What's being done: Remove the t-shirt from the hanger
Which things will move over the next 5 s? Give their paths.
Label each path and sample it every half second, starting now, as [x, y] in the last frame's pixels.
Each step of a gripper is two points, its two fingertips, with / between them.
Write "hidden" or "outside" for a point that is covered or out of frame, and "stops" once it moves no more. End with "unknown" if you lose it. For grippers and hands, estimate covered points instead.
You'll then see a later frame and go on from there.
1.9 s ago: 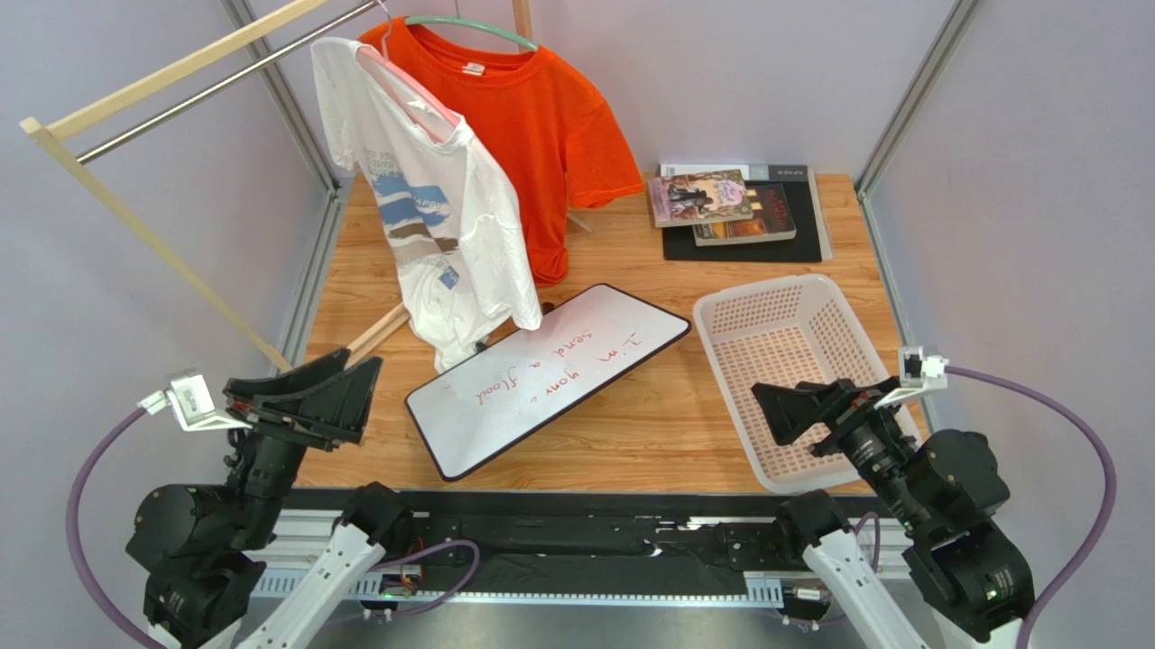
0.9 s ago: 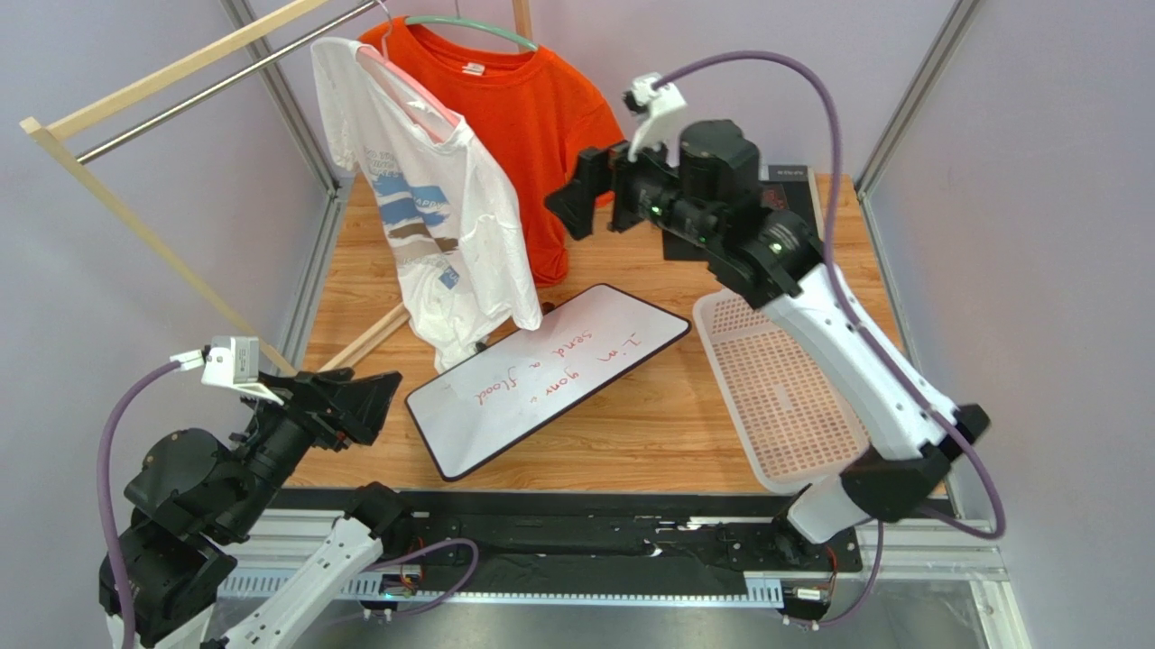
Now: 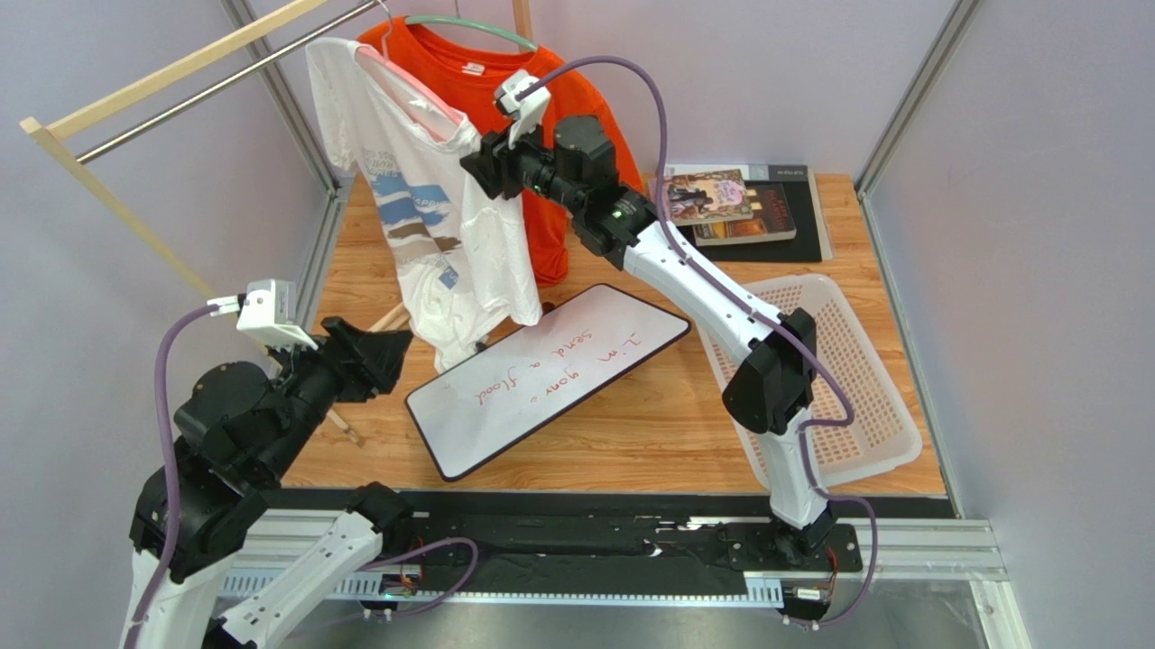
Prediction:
white printed t-shirt: [431, 206] [408, 197] [385, 181] [376, 174] [373, 175] [387, 201] [425, 249] [431, 265] [433, 271] [432, 266] [417, 247]
pink hanger: [392, 83] [368, 83] [350, 78] [349, 74] [348, 75] [369, 101] [378, 167] [386, 193] [390, 204] [389, 198] [379, 178]
robot's left gripper: [376, 331]/[409, 328] [400, 294]/[425, 284] [380, 312]/[402, 303] [377, 310]/[398, 303] [380, 309]/[400, 302] [389, 297]/[410, 290] [431, 226]/[450, 209] [437, 209]/[449, 185] [434, 200]/[445, 178] [434, 198]/[443, 180] [419, 151]/[419, 151]
robot's right gripper: [464, 161]/[480, 148] [445, 172]/[448, 170] [423, 175]/[425, 174] [420, 172]/[421, 172] [425, 176]/[426, 176] [446, 198]/[447, 197] [463, 236]/[465, 235] [474, 251]/[475, 248] [486, 254]/[488, 252] [490, 247]/[492, 244] [478, 236]/[491, 211]

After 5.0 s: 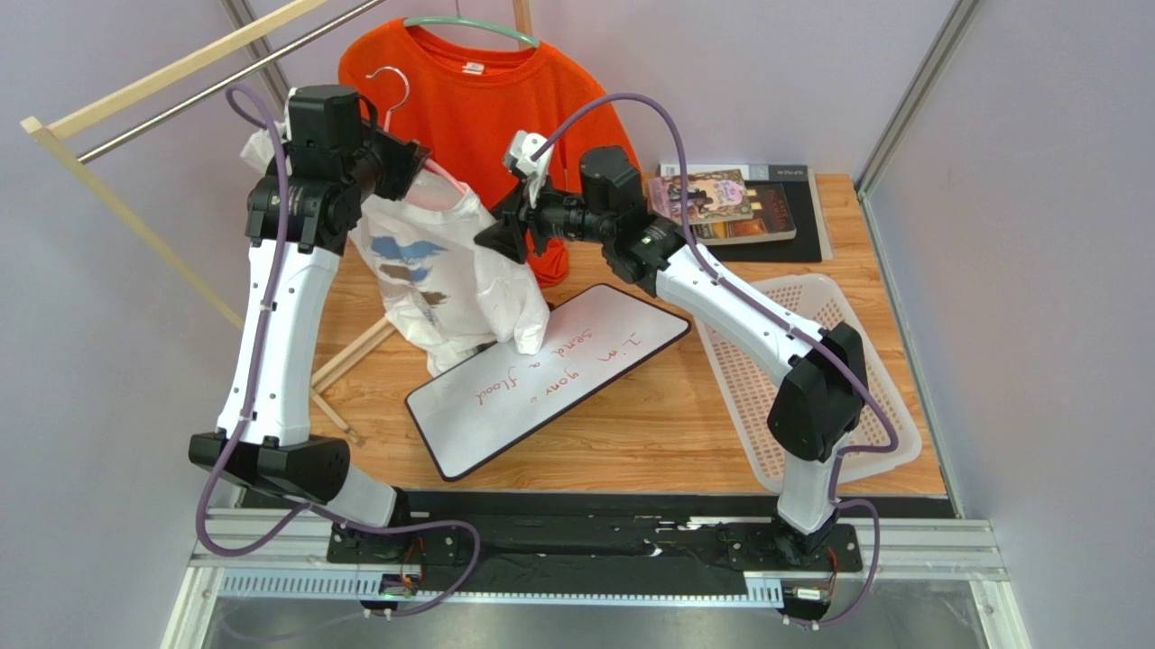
white printed t-shirt: [419, 247] [406, 249] [415, 243] [427, 241] [439, 240] [448, 240] [449, 238] [429, 243] [416, 253] [427, 256] [437, 259]
pink hanger: [381, 178] [367, 171] [365, 160] [368, 159] [372, 158] [376, 155] [377, 152] [372, 145] [375, 152] [398, 160] [411, 167]
robot's left gripper: [423, 152]/[423, 152] [408, 142]/[408, 142] [392, 126]/[392, 126] [394, 133]/[394, 133] [376, 121]/[376, 121] [384, 119]/[384, 119] [385, 114]/[385, 114] [380, 103]/[380, 103] [394, 116]/[394, 116] [431, 130]/[431, 130] [442, 147]/[442, 147]
robot's right gripper: [479, 236]/[490, 214] [488, 243]/[508, 213] [497, 232]/[505, 222] [535, 219]/[535, 219] [582, 216]/[582, 216] [581, 229]/[581, 229] [583, 226]/[583, 226] [522, 198]/[525, 198] [532, 223]/[565, 211] [486, 225]/[508, 198] [474, 231]/[488, 215]

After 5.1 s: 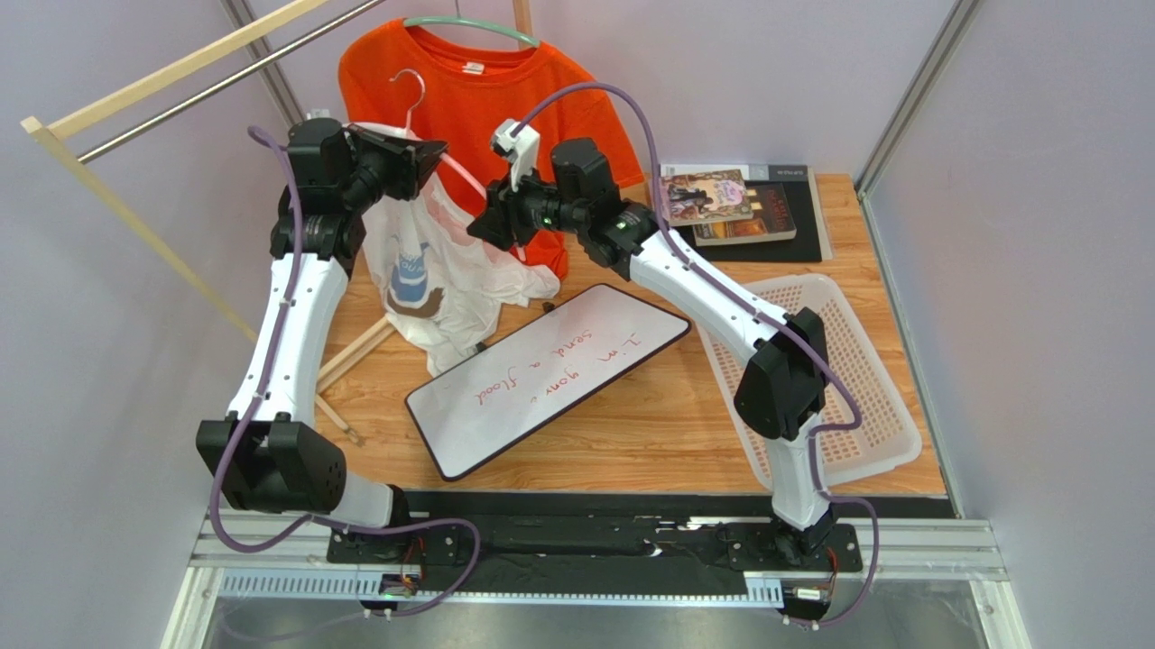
white printed t-shirt: [439, 260] [433, 261] [440, 254] [441, 251] [441, 254] [438, 260] [436, 269] [448, 278] [451, 283] [457, 289] [458, 292]
pink hanger: [413, 168] [408, 177] [433, 178] [434, 174] [434, 179] [445, 191] [486, 205] [534, 219] [530, 150] [456, 123] [391, 94]
robot's left gripper: [444, 145]/[444, 145] [438, 161]/[439, 157] [401, 196]/[410, 175] [394, 200]/[417, 181] [400, 189]/[424, 173] [408, 174]/[408, 174] [402, 178]/[402, 178] [385, 181]/[385, 181] [390, 197]/[390, 197] [383, 227]/[383, 227] [381, 240]/[381, 240]
robot's right gripper: [471, 228]/[482, 217] [473, 231]/[475, 229] [485, 237]/[487, 236] [483, 237]/[484, 236] [480, 240]/[482, 238] [491, 253]/[492, 251] [545, 273]/[546, 271] [599, 299]/[601, 297] [581, 228]/[584, 227] [507, 202]/[509, 201] [455, 178]/[457, 177]

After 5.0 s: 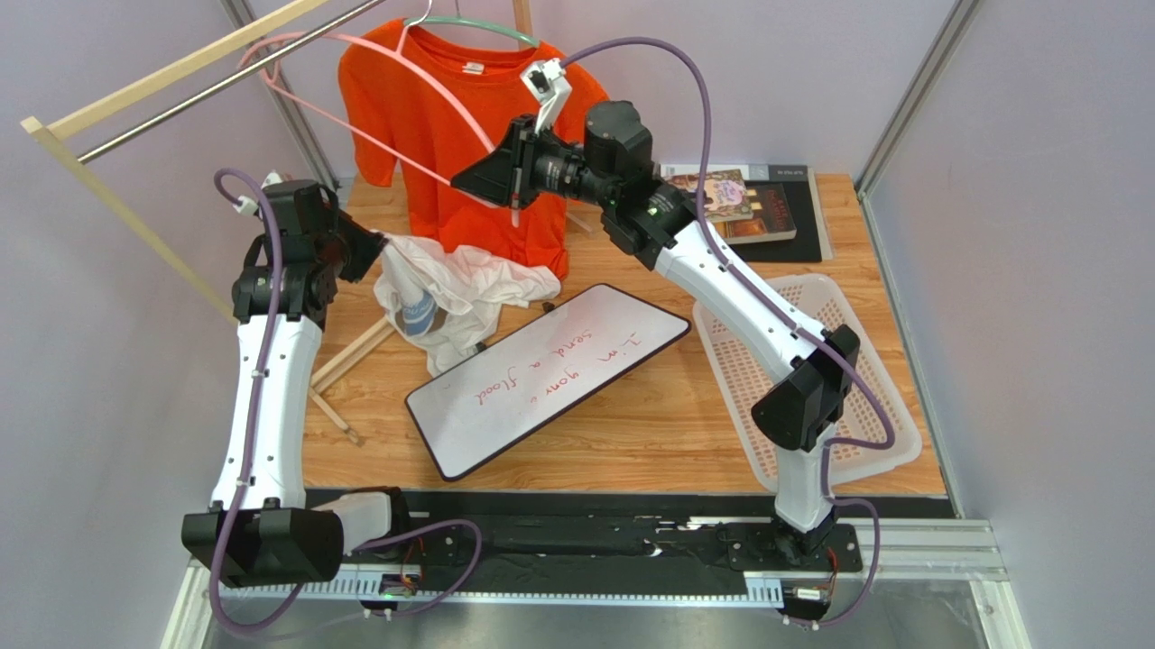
white printed t-shirt: [458, 292] [457, 290] [457, 292] [457, 292] [457, 294] [457, 294] [459, 298] [465, 299] [461, 299] [473, 294] [485, 286]
pink hanger: [392, 94] [387, 105] [395, 111] [386, 87] [373, 96] [361, 105] [371, 114] [400, 106] [390, 99] stops
robot's left gripper: [381, 240]/[381, 240] [380, 240]/[380, 240] [380, 243]/[380, 243] [379, 248]/[379, 248] [380, 249]/[380, 249] [380, 256]/[380, 256] [388, 276]/[388, 276] [412, 278]/[412, 278] [443, 255]/[443, 255] [470, 217]/[470, 217] [474, 211]/[475, 210]
robot's right gripper: [457, 178]/[459, 177] [445, 186]/[447, 185] [451, 193]/[453, 193] [444, 170]/[446, 169] [431, 177]/[433, 176] [420, 187]/[422, 186] [424, 194]/[454, 182] [496, 195]/[539, 177] [513, 267]/[549, 240] [470, 282]/[495, 244] [483, 247]/[483, 247]

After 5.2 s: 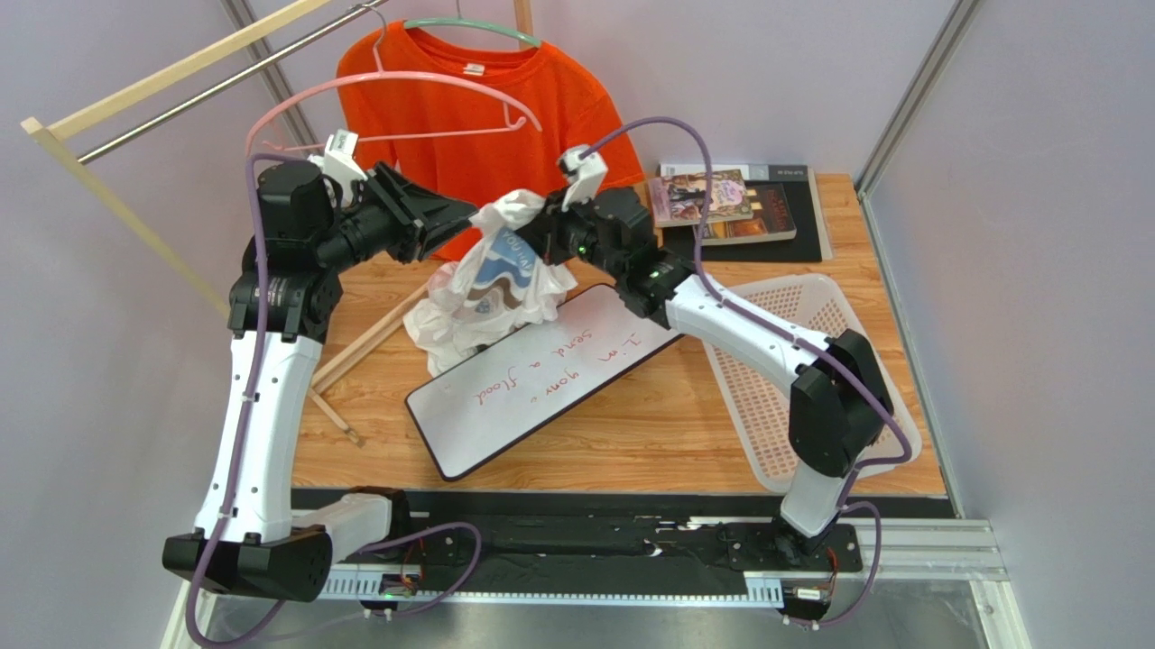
white printed t-shirt: [489, 283] [611, 224] [764, 185] [834, 228] [865, 304] [854, 279] [812, 356] [787, 382] stops
pink hanger: [386, 103] [394, 97] [399, 101] [407, 104] stops
robot's left gripper: [469, 219]/[474, 208] [462, 235]/[471, 220] [467, 236]/[476, 223] [476, 252]/[485, 240] [475, 259]/[485, 248] [474, 258]/[483, 247] [474, 262]/[484, 250] [473, 265]/[484, 253] [473, 267]/[483, 255] [472, 279]/[482, 268] [469, 301]/[480, 290]
robot's right gripper: [523, 227]/[523, 227] [657, 133]/[657, 133] [793, 91]/[793, 91] [911, 127]/[911, 127] [964, 163]/[964, 163] [1003, 141]/[1003, 141] [865, 259]/[865, 259] [808, 363]/[808, 363] [790, 365]/[838, 392] [767, 250]/[822, 272] [641, 109]/[685, 104]

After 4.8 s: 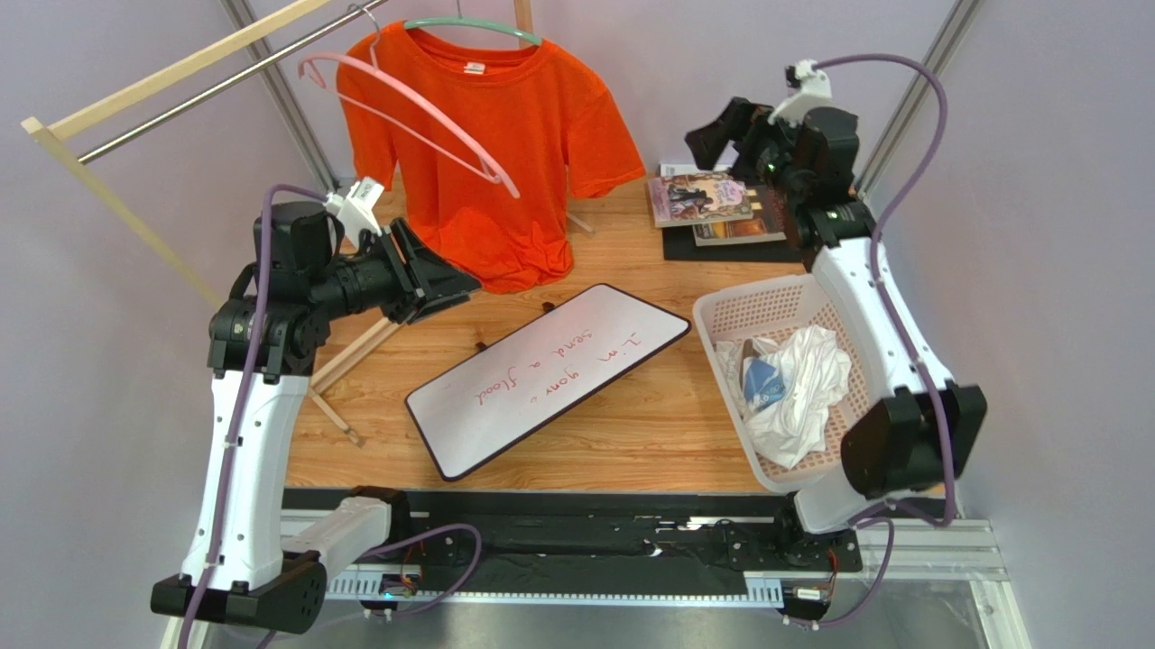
orange t-shirt: [489, 150] [489, 150] [489, 150] [486, 155] [473, 156] [458, 148] [453, 144] [455, 144] [486, 158] [540, 193] [570, 227]
green hanger: [466, 49] [466, 49] [466, 49] [462, 49] [449, 49] [442, 34] [446, 29] [451, 29] [492, 52] [542, 96] [567, 144]
robot's left gripper: [468, 294]/[479, 284] [469, 307]/[479, 296] [466, 322]/[476, 311] [465, 325]/[476, 314] [466, 323]/[477, 311] [466, 319]/[477, 307] [466, 318]/[477, 306] [467, 317]/[477, 305] [467, 313]/[478, 301] [509, 294]/[519, 284] [557, 195]/[571, 189]
robot's right gripper: [687, 136]/[733, 142] [587, 78]/[628, 58] [559, 91]/[590, 71] [537, 102]/[547, 94] [514, 103]/[517, 100] [508, 101]/[510, 101] [514, 97]/[514, 98] [526, 99]/[525, 100] [552, 113]/[551, 115] [609, 146]/[611, 146] [625, 195]/[628, 193]

